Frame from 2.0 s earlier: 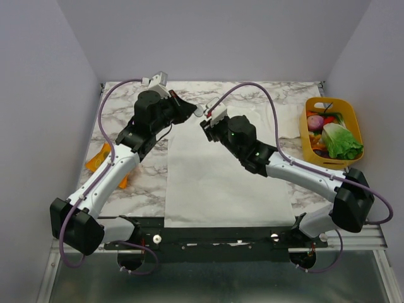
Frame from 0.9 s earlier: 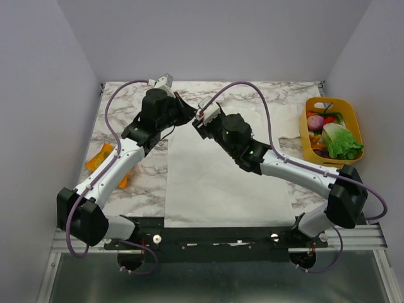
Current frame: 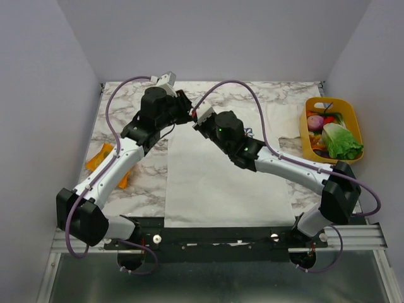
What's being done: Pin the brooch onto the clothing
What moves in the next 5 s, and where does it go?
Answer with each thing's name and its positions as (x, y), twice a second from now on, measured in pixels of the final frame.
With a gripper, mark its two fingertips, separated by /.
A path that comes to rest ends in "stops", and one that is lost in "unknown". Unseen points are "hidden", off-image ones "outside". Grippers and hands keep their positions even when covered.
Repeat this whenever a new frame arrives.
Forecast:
round green brooch: hidden (205, 116) hidden hidden hidden hidden hidden hidden hidden hidden (194, 123)
robot's left gripper: (197, 110)/(202, 109) (184, 106)/(200, 105) (202, 121)/(217, 126) (208, 122)/(219, 128) (213, 124)/(214, 124) (201, 120)/(201, 120) (197, 121)/(197, 121) (198, 121)/(198, 121) (198, 116)/(198, 116) (192, 123)/(192, 123) (193, 125)/(193, 125)
robot's right gripper: (196, 116)/(197, 115) (205, 115)/(205, 114) (212, 117)/(213, 117) (213, 119)/(213, 119) (213, 120)/(213, 120) (212, 115)/(224, 116) (216, 112)/(229, 113) (217, 120)/(232, 121) (227, 134)/(244, 136) (247, 140)/(264, 146) (249, 140)/(265, 147)

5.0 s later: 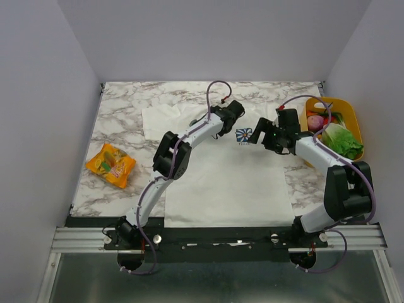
round green brooch: (194, 123) (191, 129) (194, 131) hidden hidden hidden hidden (210, 119) (211, 119) (214, 115) (216, 113)
robot's left gripper: (193, 125)/(193, 125) (192, 132)/(192, 132) (196, 134)/(196, 134) (206, 130)/(206, 130) (202, 130)/(202, 130) (207, 125)/(207, 125) (208, 125)/(208, 125) (210, 123)/(210, 123) (211, 122)/(211, 122) (212, 121)/(212, 121) (214, 116)/(214, 116)
robot's right gripper: (249, 140)/(265, 147) (248, 140)/(263, 146) (249, 141)/(264, 148) (248, 141)/(263, 147) (244, 137)/(257, 143) (229, 129)/(242, 134) (219, 121)/(228, 125) (213, 123)/(219, 126) (212, 123)/(218, 125) (212, 123)/(219, 125) (213, 121)/(222, 123)

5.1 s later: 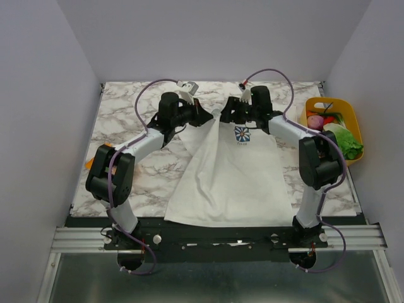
round green brooch: (216, 113) (214, 117) (216, 122) (216, 126) (216, 128) (215, 127) stops
robot's left gripper: (213, 115)/(213, 115) (211, 120)/(211, 120) (213, 125)/(213, 125) (212, 127)/(212, 127) stops
robot's right gripper: (216, 119)/(226, 120) (222, 121)/(231, 115) (220, 126)/(224, 121) (221, 129)/(223, 121) (220, 129)/(220, 121) (216, 135)/(215, 127) (215, 132)/(215, 125) stops

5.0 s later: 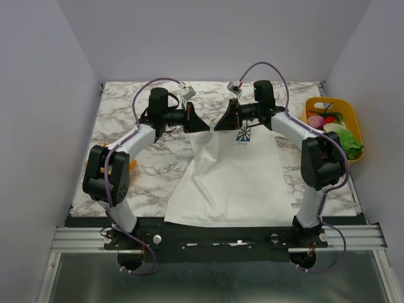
robot's left gripper: (211, 128)/(211, 128) (212, 127)/(212, 127) (212, 126)/(212, 126) (210, 123)/(210, 123) (206, 124)/(206, 124) (207, 124)/(207, 124) (209, 128)/(209, 128) (208, 129)/(208, 129) (195, 131)/(204, 133) (170, 170)/(182, 168) (181, 177)/(188, 177)
robot's right gripper: (214, 129)/(214, 128) (214, 128)/(214, 128) (214, 127)/(214, 126) (212, 123)/(212, 123) (210, 124)/(210, 124) (211, 123)/(212, 122) (212, 117)/(217, 116) (212, 115)/(219, 113) (218, 117)/(227, 115) (242, 155)/(259, 159) (250, 169)/(269, 174)

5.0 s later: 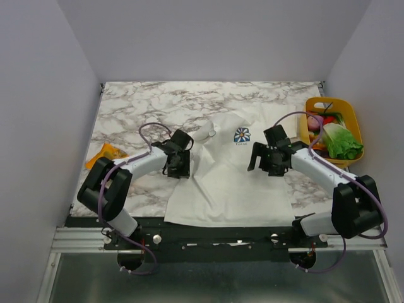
round green brooch: (212, 133) (207, 127) (200, 119) (199, 119) (200, 121) (200, 121) (201, 122) (201, 123) (201, 123) hidden hidden
white T-shirt with daisy print: (233, 166) (223, 160) (217, 158) (215, 158) (216, 154) (220, 149) (221, 151) (223, 151) (221, 142) (210, 125) (206, 110)
robot's left gripper: (181, 177)/(188, 177) (172, 149)/(172, 149) (155, 156)/(165, 153) (145, 169)/(155, 166) (145, 170)/(155, 167) (144, 176)/(160, 171) (147, 182)/(160, 176) (163, 189)/(163, 189) (174, 137)/(174, 137) (158, 70)/(158, 70) (156, 25)/(156, 25)
robot's right gripper: (250, 169)/(269, 174) (251, 170)/(270, 175) (247, 181)/(265, 185) (250, 212)/(252, 212) (255, 194)/(255, 194) (264, 180)/(264, 180) (268, 177)/(268, 177) (267, 174)/(267, 174) (259, 150)/(259, 150) (283, 107)/(283, 107) (270, 31)/(270, 31)

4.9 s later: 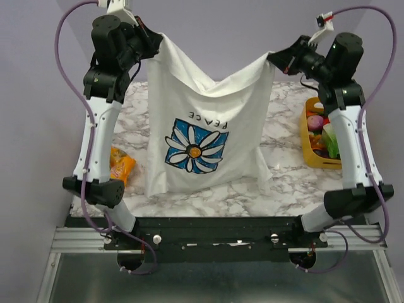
round green brooch: hidden hidden (174, 88) (175, 114) (175, 115) (175, 119) stops
white T-shirt with daisy print: (206, 126) (204, 41) (201, 104) (201, 130) (202, 135) (203, 144) (203, 150) stops
robot's left gripper: (160, 35)/(160, 35) outside (151, 116)/(151, 116) (151, 153)/(151, 153) (149, 177)/(149, 177) (142, 189)/(150, 185) (134, 146)/(151, 136) (146, 101)/(146, 101) (145, 108)/(145, 108) (140, 119)/(140, 119) (135, 122)/(135, 122)
robot's right gripper: (269, 55)/(269, 55) outside (259, 107)/(259, 107) (262, 167)/(262, 167) (264, 187)/(264, 187) (265, 195)/(266, 196) (260, 147)/(276, 155) (251, 115)/(267, 124) (255, 110)/(255, 110) (263, 115)/(263, 115) (270, 119)/(270, 119)

